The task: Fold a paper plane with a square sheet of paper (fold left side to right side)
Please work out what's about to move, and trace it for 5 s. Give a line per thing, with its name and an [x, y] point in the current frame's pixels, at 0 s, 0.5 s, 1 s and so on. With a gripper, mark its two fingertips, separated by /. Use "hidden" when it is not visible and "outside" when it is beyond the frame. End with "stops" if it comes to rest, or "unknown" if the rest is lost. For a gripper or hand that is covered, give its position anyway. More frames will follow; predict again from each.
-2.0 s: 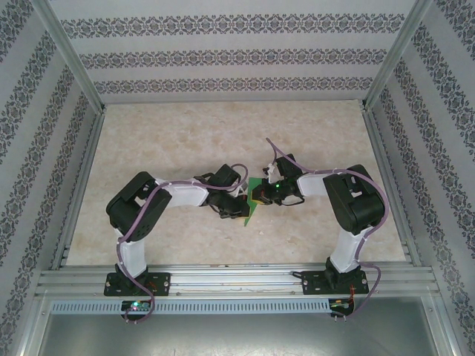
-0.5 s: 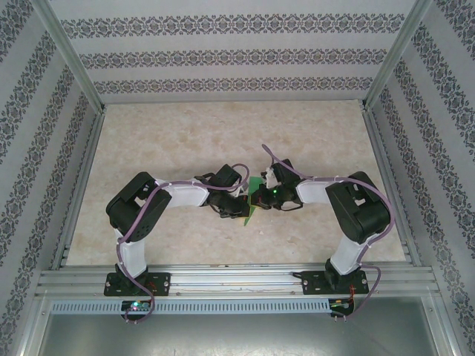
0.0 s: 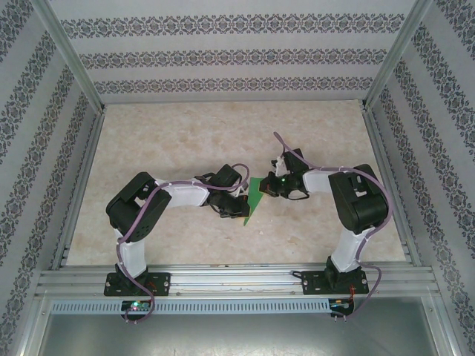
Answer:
robot's left gripper: [247, 217]/[248, 217] [247, 217]/[248, 217] [247, 217]/[248, 217] [247, 217]/[248, 217] [247, 217]/[247, 217] [247, 216]/[247, 216] [256, 205]/[256, 204] [252, 215]/[252, 215] [250, 220]/[250, 220] [246, 226]/[246, 226] [242, 227]/[244, 227]
robot's right gripper: [259, 190]/[259, 190] [264, 185]/[264, 185] [268, 181]/[268, 181] [272, 176]/[272, 176] [262, 184]/[262, 185] stops

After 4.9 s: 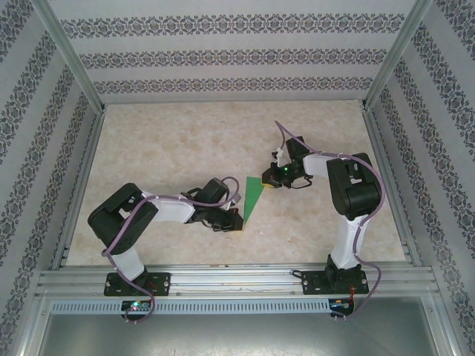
green paper plane: [253, 196] [253, 195] [253, 195] [253, 195] [253, 195] [253, 195] [253, 195] [250, 191] [239, 185] [233, 188] [235, 189]
robot's left gripper: [243, 229]/[244, 229] [224, 202]/[231, 202] [186, 194]/[208, 193] [182, 201]/[205, 199] [181, 212]/[204, 209] [181, 212]/[203, 209] [180, 212]/[203, 208] [179, 208]/[201, 204] [177, 202]/[197, 194] stops
robot's right gripper: [262, 183]/[262, 183] [262, 170]/[269, 174] [264, 177]/[286, 180] [265, 181]/[292, 184] [244, 187]/[266, 188] [247, 190]/[261, 191] [252, 193]/[258, 193] [257, 188]/[257, 189] [249, 180]/[249, 180] [238, 184]/[238, 185] [242, 186]/[243, 187]

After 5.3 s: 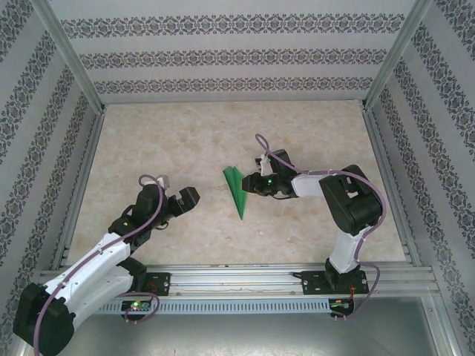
green paper plane: [236, 189] [236, 189] [236, 189] [236, 189] [236, 189] [236, 189] [234, 190] [233, 191] [234, 185] [248, 151] [253, 147]
robot's right gripper: [241, 187]/[247, 189] [244, 185]/[256, 185] [234, 195]/[248, 194] [233, 196]/[244, 195] [235, 197]/[242, 196] [236, 198]/[241, 197] [234, 200]/[238, 199] [234, 201]/[236, 201] [237, 198]/[237, 198] [252, 155]/[252, 155] [254, 157]/[255, 157]

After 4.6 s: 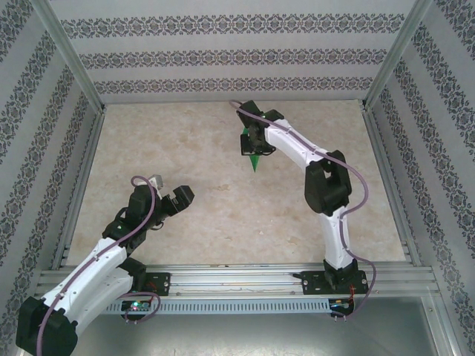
robot's left gripper: [172, 202]/[191, 192] [173, 202]/[191, 192] [172, 206]/[191, 195] [172, 207]/[191, 197] [172, 208]/[191, 197] [172, 207]/[191, 197] [172, 207]/[191, 196] [172, 206]/[191, 196] [172, 206]/[191, 196] [169, 203]/[189, 194] [160, 194]/[183, 187]
robot's right gripper: [253, 153]/[253, 153] [254, 157]/[255, 157] [255, 161]/[255, 161] [254, 162]/[257, 162] [250, 161]/[258, 161] [250, 161]/[258, 161] [250, 160]/[258, 160] [250, 160]/[258, 160] [245, 154]/[260, 153] [253, 148]/[280, 147] [294, 154]/[322, 157]

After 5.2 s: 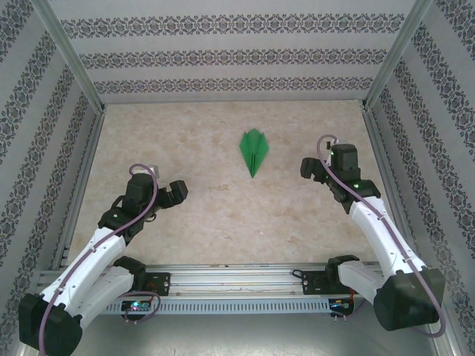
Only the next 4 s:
robot's left gripper: [158, 193]/[182, 186] [164, 195]/[187, 189] [163, 195]/[186, 189] [156, 194]/[180, 187] [137, 182]/[164, 178] [136, 183]/[162, 181] [141, 169]/[167, 170] [145, 173]/[169, 175] [142, 162]/[166, 163]
robot's right gripper: [308, 163]/[335, 168] [312, 169]/[338, 172] [305, 167]/[330, 166] [302, 166]/[326, 164] [305, 160]/[330, 159] stops

